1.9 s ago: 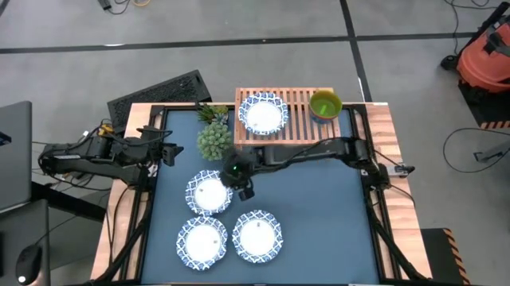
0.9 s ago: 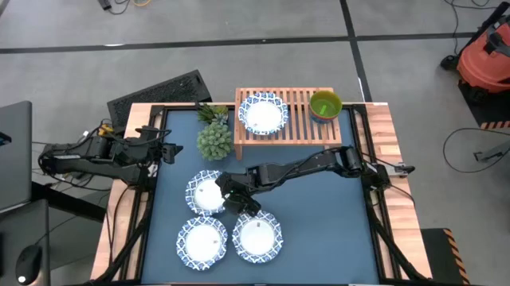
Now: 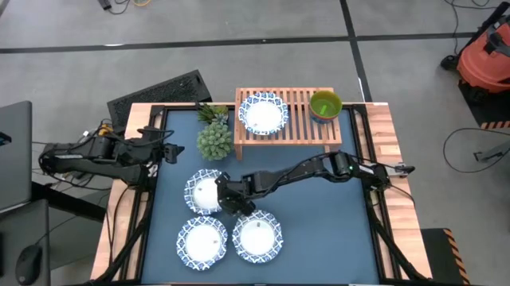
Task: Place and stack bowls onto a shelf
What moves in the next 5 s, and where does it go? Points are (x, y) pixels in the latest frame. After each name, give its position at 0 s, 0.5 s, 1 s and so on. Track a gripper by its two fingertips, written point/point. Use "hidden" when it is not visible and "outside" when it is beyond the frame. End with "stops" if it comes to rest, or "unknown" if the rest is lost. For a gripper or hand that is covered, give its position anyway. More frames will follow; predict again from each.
blue and white patterned bowl: (207, 191) (199, 188) (205, 173) (223, 146) (251, 106) (257, 110) (262, 112) stops
robot's left gripper: (178, 146)/(184, 147) (178, 146)/(184, 148) (177, 144)/(184, 146) (167, 143)/(174, 144) (157, 144)/(162, 146) (173, 154)/(177, 156) (174, 155)/(178, 157) (174, 155)/(178, 157) (174, 155)/(178, 156) (187, 166)/(191, 168) (195, 168)/(196, 172)
robot's right gripper: (228, 202)/(222, 195) (221, 197)/(221, 196) (229, 185)/(229, 184) (242, 164)/(242, 164) (266, 125)/(266, 125) (270, 128)/(270, 128) (273, 130)/(272, 126) (274, 136)/(272, 125) (274, 179)/(272, 166) (266, 201)/(263, 189) (260, 212)/(257, 200)

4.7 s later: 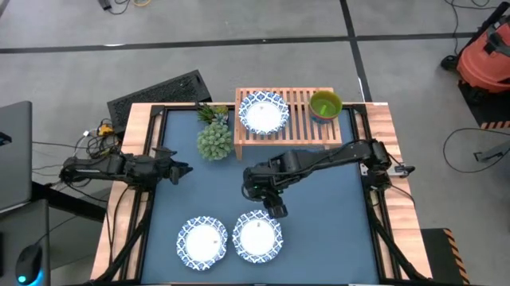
blue and white patterned bowl: (257, 236) (257, 236) (257, 236) (257, 236) (257, 236) (257, 236) (257, 241) (257, 241) (258, 235) (260, 229) (262, 211)
robot's left gripper: (189, 165)/(193, 168) (194, 162)/(196, 167) (194, 159)/(195, 166) (195, 180)/(191, 190) (193, 197)/(185, 207) (196, 196)/(190, 205) (200, 189)/(195, 199) stops
robot's right gripper: (265, 206)/(262, 194) (259, 211)/(256, 200) (256, 212)/(254, 201) (252, 215)/(250, 204) (251, 219)/(249, 207) (253, 224)/(251, 213) (255, 226)/(253, 215) (256, 224)/(254, 216) (255, 221)/(254, 218) (258, 216)/(258, 216) (266, 192)/(266, 192)

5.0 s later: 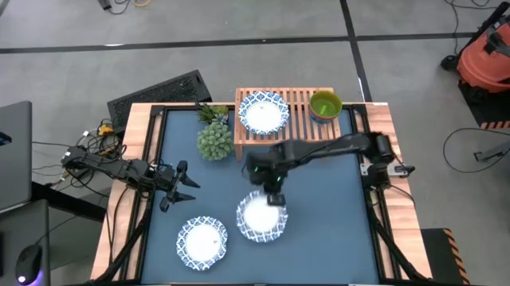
blue and white patterned bowl: (261, 216) (264, 146) (265, 102) (264, 112) stops
robot's right gripper: (265, 194)/(265, 194) (274, 136)/(274, 136) (290, 91)/(290, 91) (284, 103)/(285, 102) (282, 98)/(287, 96) (263, 181)/(261, 172) (239, 228)/(234, 220) (233, 244)/(224, 234) (229, 249)/(218, 241) (229, 248)/(218, 241) (226, 241)/(218, 234)

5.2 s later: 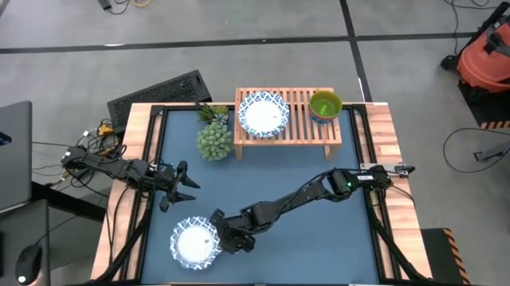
blue and white patterned bowl: (196, 243) (192, 242) (187, 241) (185, 239) (188, 237) (192, 235) (194, 235) (196, 236) (197, 237) (205, 245) (205, 245)
robot's left gripper: (200, 189)/(195, 199) (199, 189)/(195, 198) (186, 207)/(179, 211) (185, 221)/(180, 226) (184, 229)/(184, 236) (199, 226)/(200, 234) (219, 228)/(215, 237) (192, 218)/(191, 225) (173, 204)/(176, 212) (189, 218)/(192, 226) (209, 214)/(210, 223)
robot's right gripper: (222, 239)/(219, 237) (226, 234)/(225, 234) (234, 232)/(233, 232) (237, 232)/(236, 230) (237, 231)/(237, 230) (242, 229)/(241, 229) (244, 221)/(243, 220) (220, 238)/(218, 235) (221, 241)/(215, 231) (224, 237)/(219, 227) (222, 236)/(218, 224)

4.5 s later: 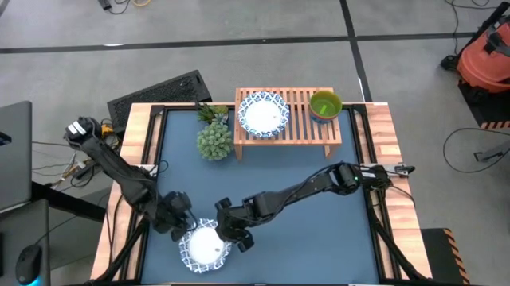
blue and white patterned bowl: (205, 245) (205, 245) (205, 245) (205, 245) (205, 245) (199, 244) (197, 244) (203, 244) (218, 239) (233, 235) (242, 232)
robot's left gripper: (189, 218)/(192, 226) (209, 214)/(210, 223) (195, 201)/(194, 209) (193, 199)/(193, 207) (194, 199)/(194, 207) (194, 198)/(195, 206) (185, 208)/(187, 214) (167, 223)/(171, 230) (193, 239)/(197, 245) (214, 236)/(217, 242) (222, 228)/(225, 234)
robot's right gripper: (224, 237)/(219, 227) (222, 236)/(218, 224) (229, 252)/(220, 245) (232, 256)/(222, 249) (233, 254)/(224, 247) (225, 245)/(220, 240) (222, 239)/(222, 239) (225, 238)/(225, 238) (231, 235)/(231, 235) (257, 203)/(257, 203) (278, 200)/(279, 194)

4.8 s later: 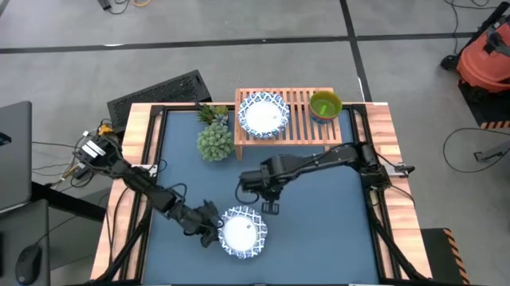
robot's left gripper: (220, 232)/(223, 238) (223, 222)/(226, 227) (212, 229)/(214, 232) (212, 208)/(208, 214) (204, 202)/(197, 214) (184, 202)/(176, 213) (180, 210)/(170, 219) (179, 212)/(170, 222) (185, 207)/(177, 217) stops
robot's right gripper: (270, 196)/(270, 193) (277, 207)/(281, 199) (254, 214)/(259, 209) (255, 218)/(261, 213) (256, 217)/(262, 212) (258, 218)/(264, 212) (257, 220)/(263, 214) (253, 226)/(258, 220) (255, 220)/(256, 220) (258, 223)/(260, 220) (258, 225)/(265, 218)

